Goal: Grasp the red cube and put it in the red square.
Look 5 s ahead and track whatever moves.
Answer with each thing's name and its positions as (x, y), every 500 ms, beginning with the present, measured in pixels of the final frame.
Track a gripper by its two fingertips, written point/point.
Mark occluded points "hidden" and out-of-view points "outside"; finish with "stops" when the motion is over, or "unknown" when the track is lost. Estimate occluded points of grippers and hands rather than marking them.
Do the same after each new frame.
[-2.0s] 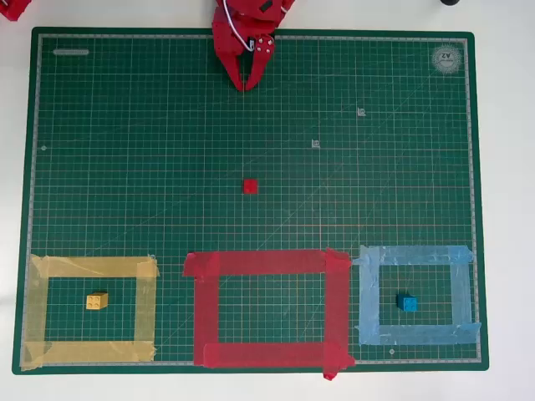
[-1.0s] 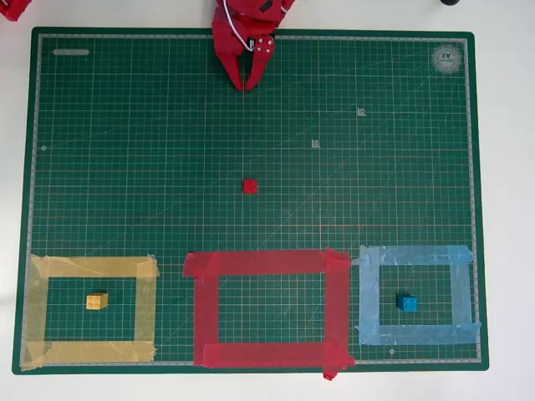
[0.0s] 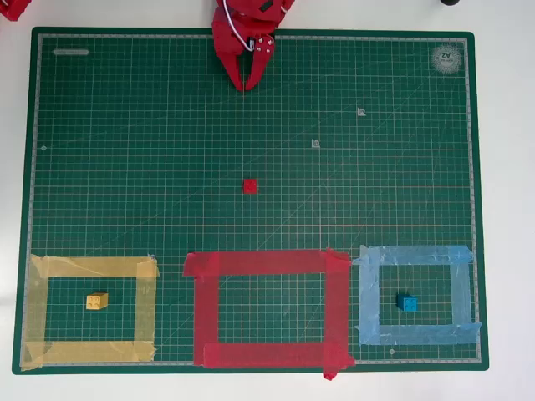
gripper: (243, 92)/(244, 92) (243, 92)/(244, 92) (243, 102)/(244, 102) (236, 173)/(237, 173) (242, 188)/(243, 188) (250, 161)/(264, 161) (251, 164)/(265, 164) (251, 166)/(265, 166) (246, 168)/(259, 169) (243, 178)/(256, 179) (244, 177)/(259, 177)

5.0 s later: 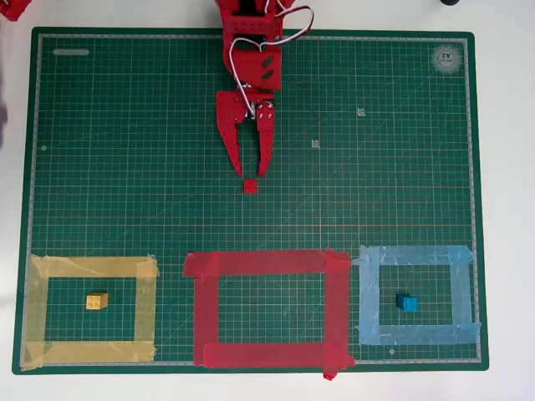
red cube: (250, 186) (250, 186) (250, 186) (250, 186) (249, 186) (248, 186) (244, 226) (240, 266) (242, 298) (263, 295) (265, 294)
gripper: (244, 177)/(259, 177) (244, 178)/(263, 178) (244, 183)/(264, 183) (243, 187)/(264, 188) (243, 191)/(264, 191) (243, 191)/(254, 191) (243, 198)/(253, 198) (229, 271)/(240, 272) (234, 305)/(245, 306) (259, 299)/(270, 299) (260, 298)/(271, 298)

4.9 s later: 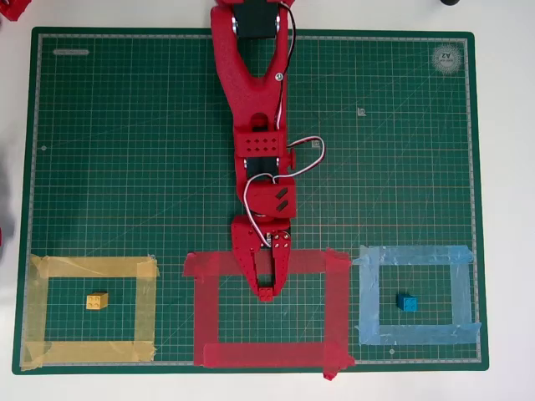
gripper: (260, 298)/(271, 298) (260, 298)/(271, 298) (261, 299)/(271, 299) (259, 299)/(269, 299) (251, 300)/(262, 300) (251, 301)/(269, 301) (251, 301)/(272, 302) (247, 297)/(268, 298) (245, 287)/(262, 288) (245, 285)/(245, 285) (252, 289)/(252, 289)

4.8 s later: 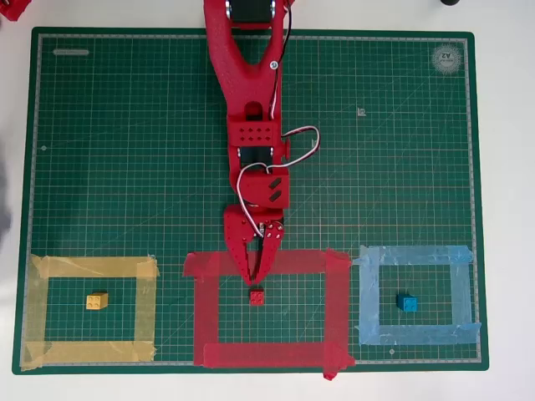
gripper: (252, 286)/(252, 286) (252, 293)/(252, 293) (252, 295)/(252, 295) (261, 296)/(261, 296) (268, 298)/(268, 298) (267, 299)/(267, 299) (263, 299)/(263, 299) (261, 299)/(261, 299) (258, 297)/(258, 297) (268, 244)/(268, 244) (256, 156)/(256, 156)

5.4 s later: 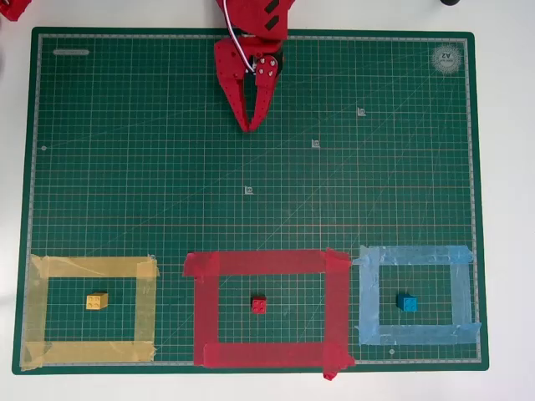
gripper: (249, 131)/(249, 131) (248, 98)/(248, 98) (247, 92)/(247, 92) stops

